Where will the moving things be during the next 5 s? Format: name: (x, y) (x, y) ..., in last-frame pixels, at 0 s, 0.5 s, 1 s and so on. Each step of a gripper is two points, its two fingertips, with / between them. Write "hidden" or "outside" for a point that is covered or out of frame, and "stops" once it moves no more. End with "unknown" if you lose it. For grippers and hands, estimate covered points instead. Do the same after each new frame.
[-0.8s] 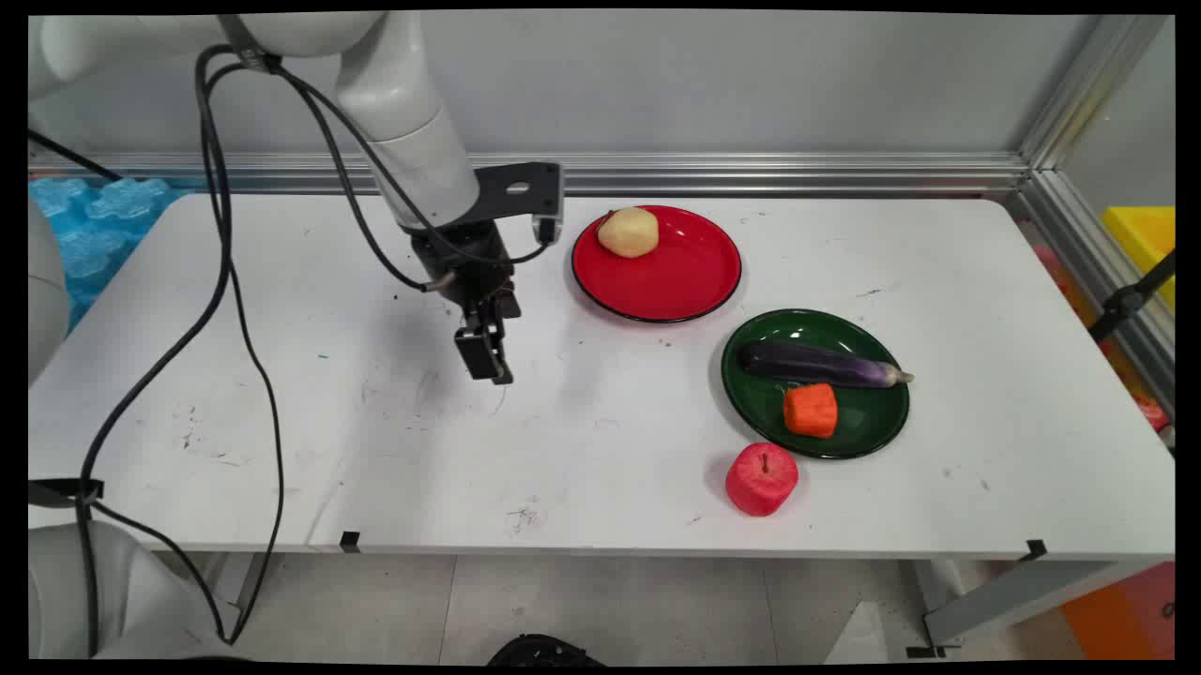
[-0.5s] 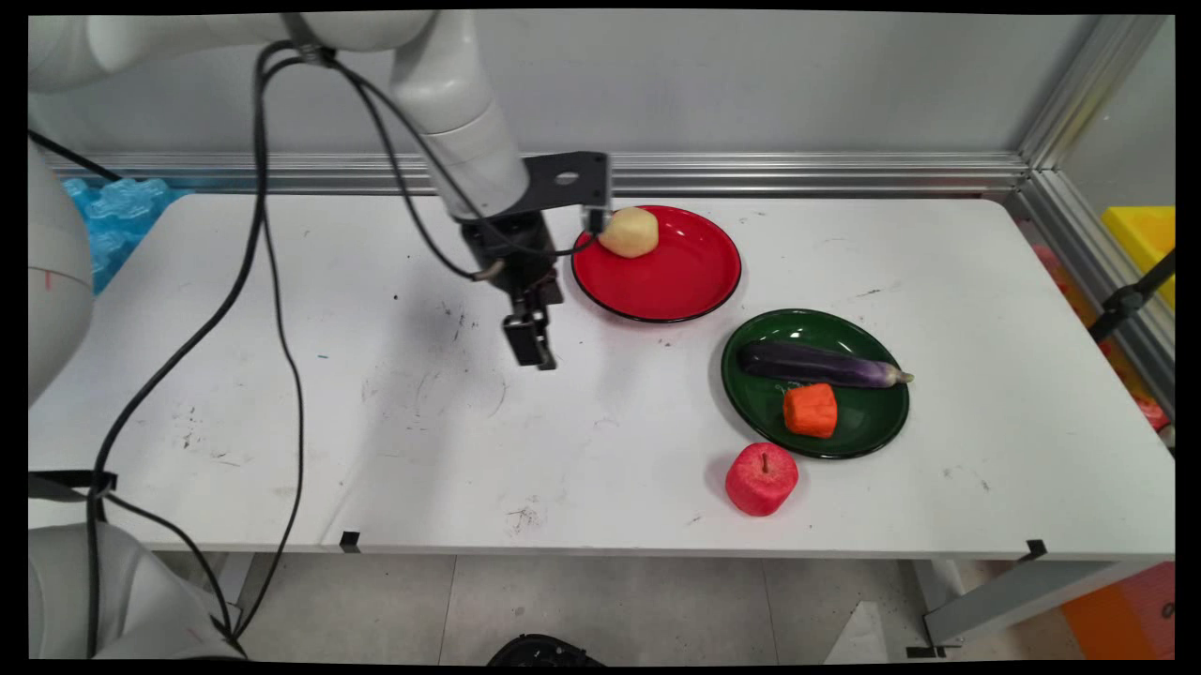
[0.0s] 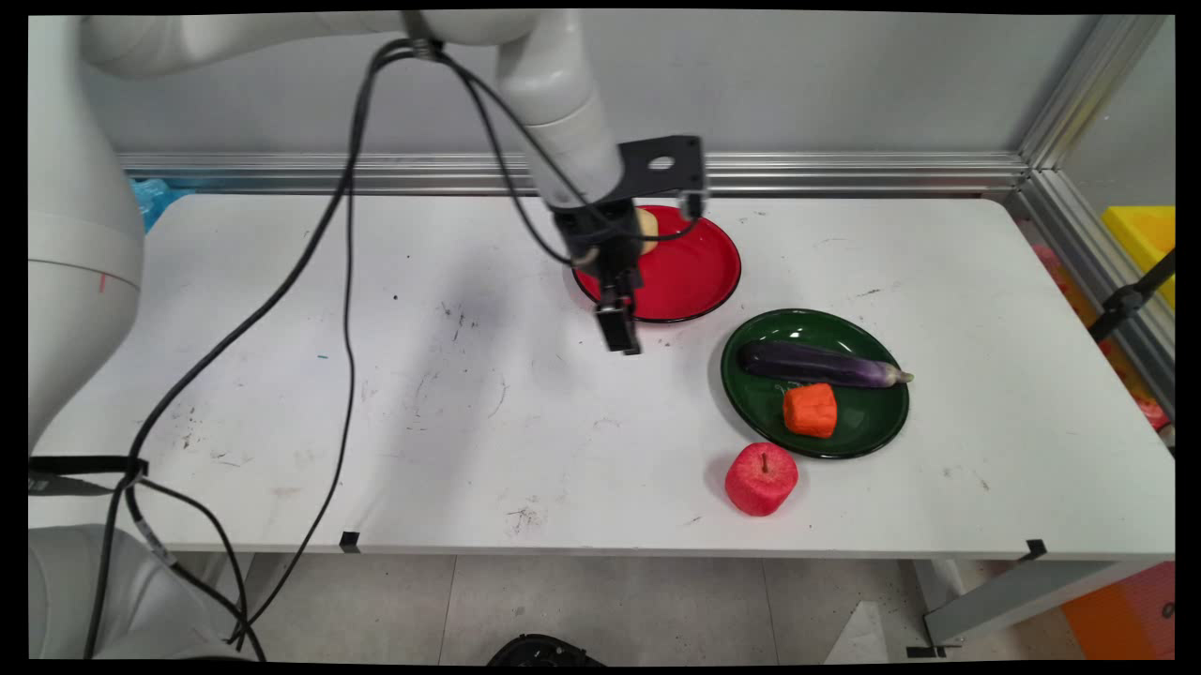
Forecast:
purple eggplant: (818, 366) (818, 366) (818, 366) (818, 366) (818, 366) (818, 366) (818, 365) (817, 356) (811, 332) (768, 314) (678, 308)
robot gripper: (632, 352)/(625, 324) (724, 338)/(711, 312) (742, 351)/(729, 323) (755, 365)/(742, 336) (768, 379)/(754, 349) (767, 381)/(756, 355) (765, 377)/(757, 356) (762, 365)/(754, 345) (756, 342)/(748, 323) (713, 325)/(707, 307) (624, 319)/(623, 300)

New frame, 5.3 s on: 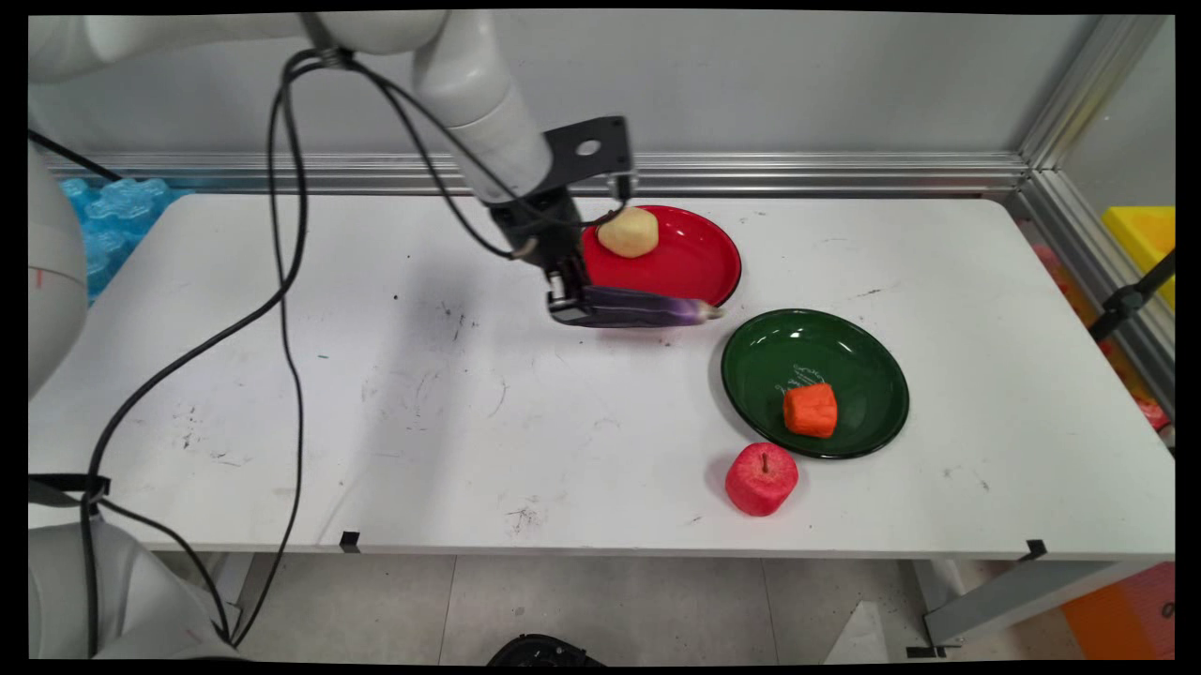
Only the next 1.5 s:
purple eggplant: (629, 308) (575, 322) (565, 338) (567, 345)
robot gripper: (574, 317)/(576, 298) (521, 334)/(525, 313) (511, 351)/(517, 329) (512, 358)/(518, 336)

